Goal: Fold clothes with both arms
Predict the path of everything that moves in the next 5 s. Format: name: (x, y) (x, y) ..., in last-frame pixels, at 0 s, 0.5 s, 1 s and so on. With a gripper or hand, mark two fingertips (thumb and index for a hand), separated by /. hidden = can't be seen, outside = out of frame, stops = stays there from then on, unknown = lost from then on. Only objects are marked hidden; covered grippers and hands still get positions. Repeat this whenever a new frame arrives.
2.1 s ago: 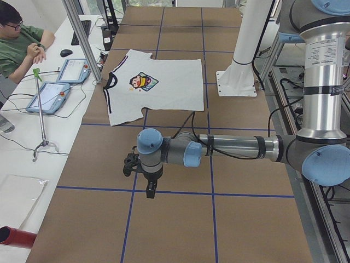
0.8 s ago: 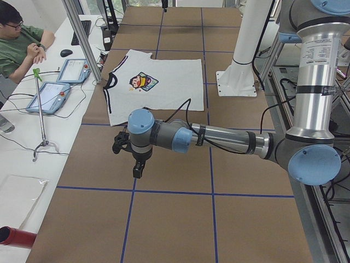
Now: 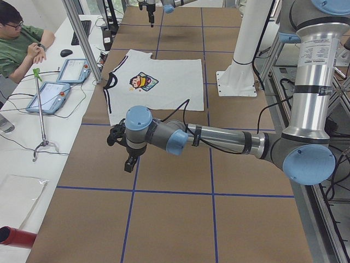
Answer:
robot's left gripper: (132, 170)/(141, 153) (129, 168)/(139, 151) (128, 165)/(137, 149) (127, 164)/(136, 148) (125, 163)/(135, 146) (125, 163)/(135, 146) stops
robot's right gripper: (155, 27)/(153, 23) (148, 38)/(147, 33) (139, 47)/(138, 42) (133, 51)/(133, 45) (133, 52)/(132, 46) (132, 52)/(131, 48) (132, 52)/(132, 49) (132, 53)/(132, 50) (132, 53)/(132, 50) (132, 51)/(132, 51) (130, 49)/(130, 49)

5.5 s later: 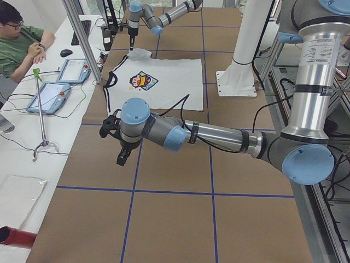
robot's left gripper: (123, 162)/(133, 144) (123, 162)/(132, 145) (123, 162)/(132, 145) (123, 162)/(132, 145) (123, 162)/(132, 145) (119, 148)/(126, 131) (126, 127)/(130, 112) (124, 119)/(126, 105) (108, 126)/(110, 113) (110, 125)/(111, 113) (112, 126)/(113, 115)
robot's right gripper: (131, 49)/(131, 49) (132, 58)/(132, 58) (127, 64)/(127, 64) (126, 67)/(127, 66) (126, 69)/(127, 64) (127, 63)/(129, 56) (138, 53)/(140, 47) (146, 46)/(148, 39) (150, 37)/(152, 32) stops

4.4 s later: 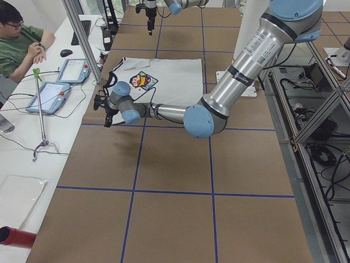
hand on the left: (39, 43)/(42, 48) (38, 44)/(42, 48) (38, 44)/(41, 48) (38, 44)/(41, 48) (37, 44)/(41, 48) (35, 43)/(39, 47) (36, 43)/(40, 48) (40, 46)/(44, 50) (44, 49)/(47, 53) stops
hand on the right: (36, 55)/(34, 63) (36, 55)/(34, 63) (36, 55)/(34, 63) (36, 55)/(34, 63) (36, 55)/(34, 63) (35, 55)/(34, 63) (31, 50)/(30, 55) (24, 40)/(23, 40) (17, 30)/(16, 26) (15, 28)/(12, 23) (13, 25)/(9, 21)
robot's left gripper: (108, 126)/(109, 114) (112, 125)/(113, 115) (112, 127)/(112, 118) (112, 126)/(112, 120) (111, 124)/(112, 120) (111, 120)/(111, 119) (110, 114)/(110, 114) (110, 108)/(110, 108) (116, 100)/(116, 100) (119, 91)/(119, 91) (114, 89)/(114, 89)

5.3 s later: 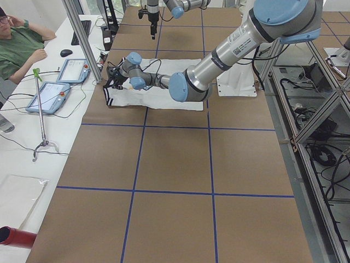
hand on the right: (11, 24)/(7, 19) (21, 35)/(19, 34) (32, 47)/(30, 50) (40, 56)/(38, 62) stops
robot's left gripper: (113, 88)/(113, 88) (114, 88)/(114, 88) (116, 90)/(114, 79) (124, 91)/(123, 80) (137, 97)/(136, 85) (149, 97)/(149, 85) (152, 93)/(153, 80) stops
robot's right gripper: (154, 40)/(156, 35) (154, 41)/(156, 35) (155, 41)/(156, 35) (158, 40)/(160, 34) (166, 42)/(167, 36) (180, 51)/(180, 46) (193, 60)/(193, 55) (199, 61)/(199, 55) (200, 62)/(200, 57) stops

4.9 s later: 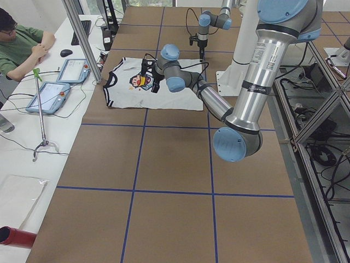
hand on the left: (42, 44)/(47, 48) (42, 44)/(47, 48) (36, 41)/(41, 43) (29, 38)/(35, 38) (23, 35)/(29, 33) outside outside outside outside outside outside
hand on the right: (40, 56)/(38, 62) (40, 56)/(38, 62) (35, 59)/(33, 65) (30, 61)/(28, 68) (24, 64)/(22, 71) (23, 66)/(20, 73) outside outside outside outside outside
robot's left gripper: (152, 91)/(154, 78) (152, 92)/(154, 79) (152, 92)/(154, 79) (152, 92)/(154, 79) (152, 92)/(154, 79) (152, 92)/(154, 79) (152, 92)/(153, 79) (155, 94)/(155, 81) (181, 100)/(179, 87) (198, 107)/(194, 96) (202, 111)/(198, 101)

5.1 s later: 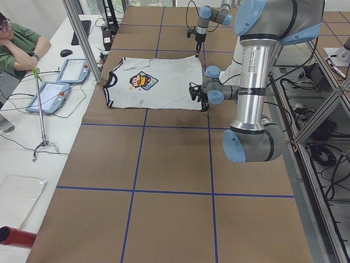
white cartoon T-shirt: (155, 84) (155, 84) (155, 84) (155, 84) (155, 84) (155, 83) (156, 82) (157, 81) (164, 80) (173, 80) (178, 79)
robot's left gripper: (202, 111)/(198, 101) (202, 112)/(199, 103) (202, 112)/(200, 105) (203, 111)/(200, 106) (202, 109)/(201, 105) (202, 109)/(201, 105) (201, 106)/(201, 106) (202, 100)/(202, 100) (213, 91)/(213, 91) (227, 85)/(227, 84) (225, 82)/(225, 82)
robot's right gripper: (197, 58)/(197, 58) (197, 58)/(197, 58) (196, 57)/(196, 57) (195, 57)/(196, 57) (195, 56)/(195, 56) (195, 56)/(195, 56) (195, 56)/(195, 56) (197, 53)/(197, 53) (207, 47)/(207, 46) (218, 40)/(218, 40) (213, 41)/(213, 41)

